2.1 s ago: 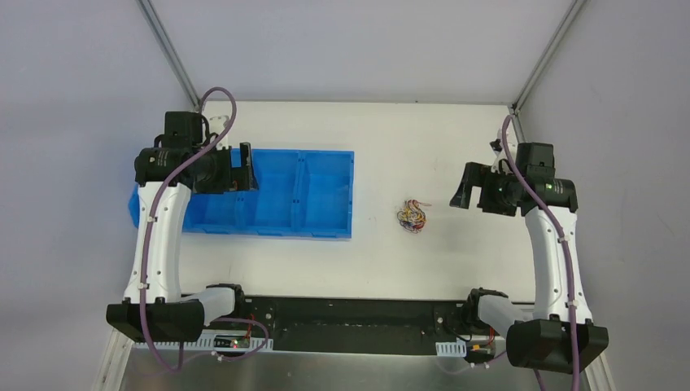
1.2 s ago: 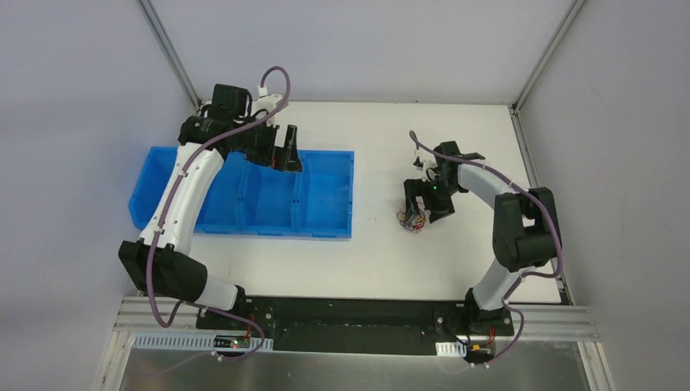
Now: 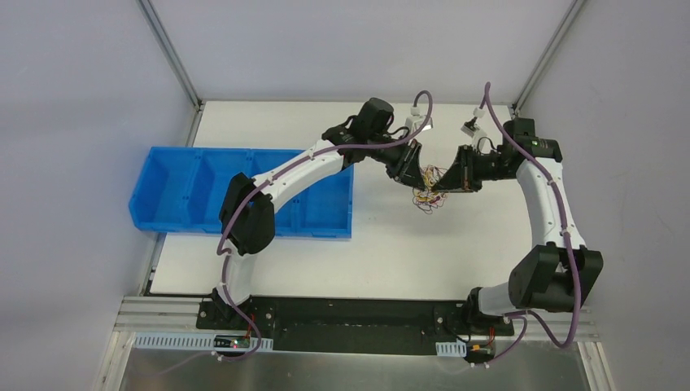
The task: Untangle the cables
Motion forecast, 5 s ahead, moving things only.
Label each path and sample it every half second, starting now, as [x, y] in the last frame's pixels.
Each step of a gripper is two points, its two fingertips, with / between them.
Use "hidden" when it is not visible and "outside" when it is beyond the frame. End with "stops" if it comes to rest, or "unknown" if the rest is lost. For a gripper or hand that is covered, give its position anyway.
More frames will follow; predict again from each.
dark blue cable: [428, 191] [439, 189] [449, 195] [428, 204] [424, 199] [422, 193] [416, 181] [399, 156] [381, 130] [408, 157] [419, 179]
blue cable: [428, 192] [442, 190] [457, 193] [436, 199] [430, 196] [426, 191] [417, 179] [397, 154] [377, 126] [408, 156] [420, 180]
red cable: [430, 189] [453, 186] [469, 190] [446, 194] [440, 190] [435, 185] [437, 180] [436, 168] [433, 156] [422, 178] [420, 194]
yellow cable: [429, 187] [451, 185] [466, 188] [442, 195] [435, 193] [431, 187] [422, 177] [405, 155] [388, 131] [412, 153] [425, 170]
white cable: [429, 190] [447, 187] [461, 191] [440, 196] [434, 194] [429, 189] [415, 177] [393, 152] [376, 124] [406, 155] [421, 179]
white cable: [429, 190] [449, 187] [463, 191] [441, 196] [435, 194] [430, 188] [416, 176] [391, 149] [369, 118] [406, 145] [424, 167]
robot's left gripper: [424, 184]/[425, 186] [403, 165]/[403, 165] [394, 167]/[403, 178] [435, 176]/[443, 190] [447, 179]/[447, 179] [430, 172]/[430, 172] [424, 169]/[424, 169] [378, 132]/[378, 132] [346, 95]/[347, 95] [402, 112]/[402, 112] [437, 148]/[437, 148]
robot's right gripper: [434, 189]/[435, 189] [463, 190]/[464, 191] [477, 192]/[478, 193] [451, 197]/[452, 197] [451, 197]/[453, 197] [449, 189]/[457, 196] [459, 187]/[459, 187] [506, 201]/[506, 201] [526, 215]/[527, 215] [484, 204]/[499, 212] [440, 180]/[458, 177]

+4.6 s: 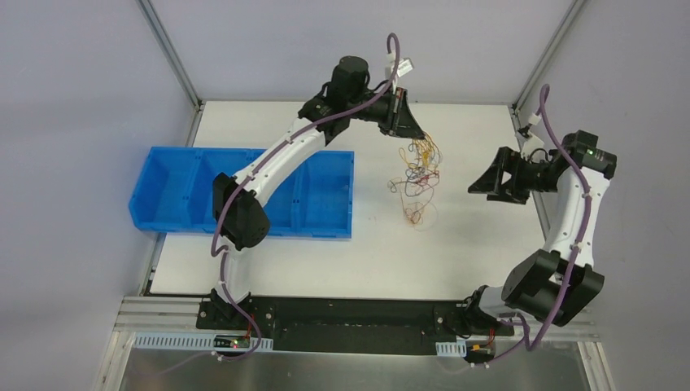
dark blue cable: [417, 173] [420, 181] [421, 188] [422, 187] [421, 162] [405, 135] [398, 137] [406, 162] [419, 184] stops
blue cable: [418, 173] [420, 183] [421, 191] [423, 191] [430, 177] [421, 170] [403, 167] [399, 181] [410, 201] [418, 207] [416, 209]
red cable: [417, 189] [421, 196] [423, 203] [424, 205] [435, 194] [442, 201] [433, 224] [427, 234] stops
yellow cable: [422, 166] [426, 171] [429, 176] [429, 177] [440, 169] [461, 200] [457, 233] [450, 242] stops
white cable: [418, 172] [421, 181] [423, 189] [424, 189] [428, 173] [417, 172] [397, 180] [390, 191] [393, 202] [397, 206] [398, 208]
white cable: [422, 162] [425, 169] [426, 177] [426, 177] [414, 146] [389, 105] [400, 110] [422, 140] [435, 160] stops
robot's left gripper: [424, 133]/[424, 133] [441, 150]/[441, 150] [397, 142]/[407, 147] [431, 171]/[432, 172] [381, 127]/[381, 127] [360, 83]/[360, 84] [383, 70]/[383, 70] [427, 129]/[427, 129] [443, 148]/[443, 148] [401, 125]/[409, 131] [409, 158]/[412, 175]
robot's right gripper: [469, 189]/[486, 196] [436, 177]/[442, 177] [438, 180]/[438, 180] [436, 184]/[436, 184] [489, 182]/[489, 182] [504, 223]/[504, 223] [489, 243]/[497, 243] [454, 183]/[474, 177] [422, 168]/[429, 163] [425, 166]/[425, 166] [423, 162]/[423, 162]

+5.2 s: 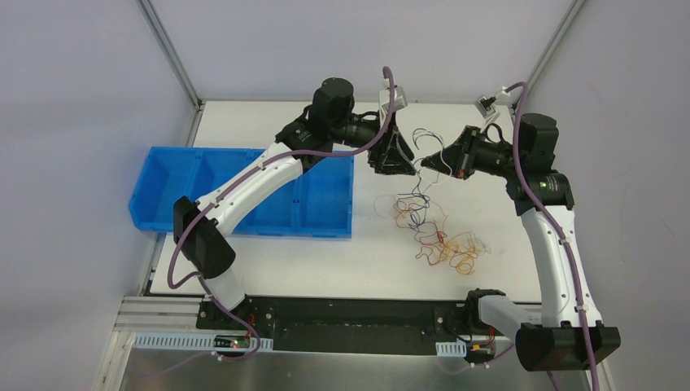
dark blue cable: [422, 187] [421, 187] [437, 190] [445, 190] [431, 190] [426, 190] [422, 187] [419, 170] [424, 160] [383, 136] [384, 134]
blue cable: [415, 210] [415, 209] [427, 212] [435, 214] [424, 212] [420, 213] [418, 210] [417, 210] [429, 198] [383, 167] [376, 176]
white cable: [398, 208] [398, 208] [400, 209] [402, 210] [400, 210] [400, 212] [400, 212] [401, 213] [419, 202] stops
white cable: [433, 161] [433, 161] [455, 165] [463, 164] [447, 161] [442, 165] [440, 167] [459, 159] [504, 144] [478, 181] [419, 237]
robot's left gripper: [416, 157]/[418, 170] [420, 162]/[420, 164] [392, 137]/[392, 137] [378, 128]/[385, 139] [418, 161]/[422, 170] [425, 154]/[432, 167] [428, 153]/[428, 154] [390, 133]/[390, 133] [367, 130]/[367, 130] [357, 101]/[358, 101] [386, 69]/[386, 70]
robot's right gripper: [422, 162]/[422, 162] [422, 162]/[422, 162] [444, 165]/[444, 165] [451, 165]/[451, 165] [433, 163]/[433, 163] [429, 169]/[429, 169] [429, 166]/[429, 166] [445, 161]/[445, 161] [502, 140]/[502, 140] [497, 154]/[498, 155] [449, 178]/[467, 181]

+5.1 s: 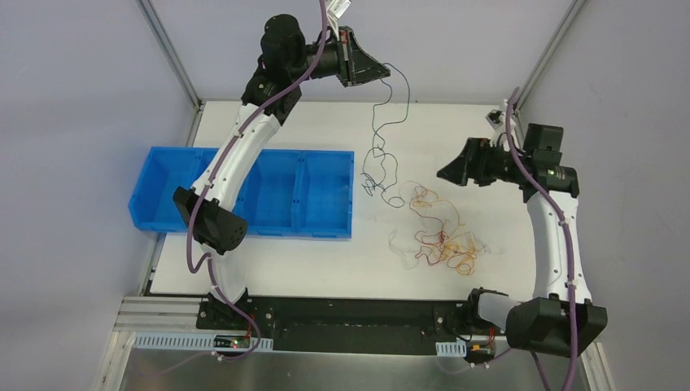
dark blue cable: [386, 135] [391, 131] [392, 126] [392, 135] [397, 139] [381, 111] [285, 82] [142, 69] [118, 90] [115, 106] [137, 137]
blue cable: [376, 180] [383, 173] [386, 169] [383, 178] [399, 200] [413, 209] [430, 196] [444, 185] [451, 177] stops
robot's left gripper: [390, 69]/[390, 69] [400, 64]/[400, 64] [399, 60]/[400, 60] [407, 64]/[407, 64] [420, 75]/[420, 75] [355, 12]/[355, 12] outside [80, 18]/[81, 18] [52, 48]/[52, 48] [60, 56]/[61, 56] [88, 96]/[88, 95]
robot's right gripper: [438, 173]/[456, 171] [380, 158]/[399, 145] [394, 166]/[414, 152] [414, 149]/[428, 145] [369, 183]/[374, 177] [399, 195]/[399, 195] [421, 176]/[421, 176] [443, 182]/[443, 182] [443, 167]/[443, 167] stops

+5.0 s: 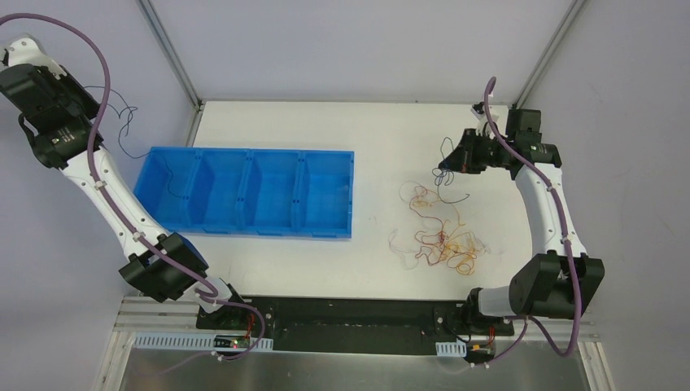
dark blue cable: [136, 135] [154, 161] [176, 188] stops
blue cable: [447, 174] [442, 168] [420, 154] [385, 147] [367, 175] [365, 179] [342, 159] [291, 107] [183, 137] [178, 184] [178, 187]
robot's left gripper: [85, 94]/[86, 94] [115, 127]/[116, 127] [114, 146]/[144, 138] [280, 126]/[297, 146] [353, 138]/[365, 154] [364, 130]/[373, 139] [362, 123]/[362, 123] [268, 49]/[269, 49] [157, 95]/[158, 95] [145, 156]/[161, 152] [238, 120]/[265, 130]
robot's right gripper: [440, 165]/[440, 165] [435, 159]/[435, 159] [412, 143]/[412, 143] [376, 133]/[376, 133] [354, 163]/[354, 163] [348, 172]/[349, 172] [351, 178]/[352, 178] [373, 201]/[376, 200] [390, 195]/[404, 191] [401, 192]/[419, 187] [445, 209]/[465, 208]

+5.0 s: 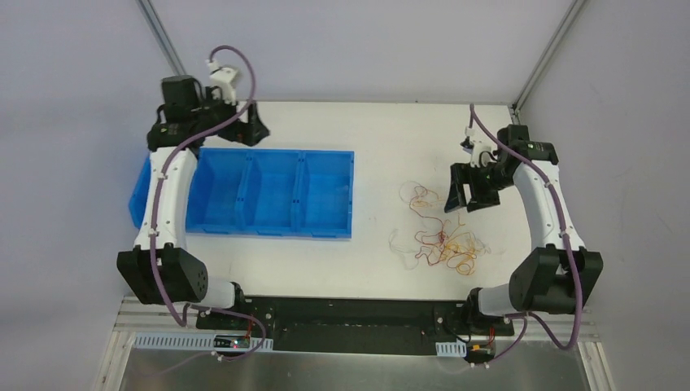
red cable: [433, 234] [433, 234] [433, 234] [433, 234] [433, 234] [434, 235] [436, 235] [436, 231] [421, 206] [433, 212] [434, 217]
yellow cable: [456, 243] [456, 243] [456, 243] [456, 243] [456, 243] [457, 244] [458, 244] [456, 242] [437, 212] [446, 221] [451, 228]
white cable: [417, 197] [417, 197] [417, 197] [417, 197] [419, 197] [427, 199] [434, 198] [433, 180] [399, 123] [377, 98] [350, 79]
white cable: [405, 249] [405, 249] [405, 249] [405, 249] [405, 249] [407, 246] [409, 242] [418, 237] [451, 229] [464, 240] [469, 248]
robot's left gripper: [241, 120]/[268, 130] [380, 194]/[389, 212] [393, 190]/[403, 210] [399, 184]/[411, 199] [416, 204]/[429, 210] [437, 204]/[437, 204] [447, 177]/[447, 178] [444, 151]/[444, 151] [399, 68]/[399, 68] [369, 25]/[369, 25] [351, 2]/[351, 2]
robot's right gripper: [446, 209]/[466, 208] [454, 241]/[470, 241] [461, 241]/[474, 241] [453, 207]/[463, 209] [451, 210]/[461, 212] [454, 205]/[468, 209] [439, 184]/[457, 177] [422, 180]/[425, 179] [431, 211]/[431, 210] [459, 228]/[459, 228] [468, 232]/[469, 232]

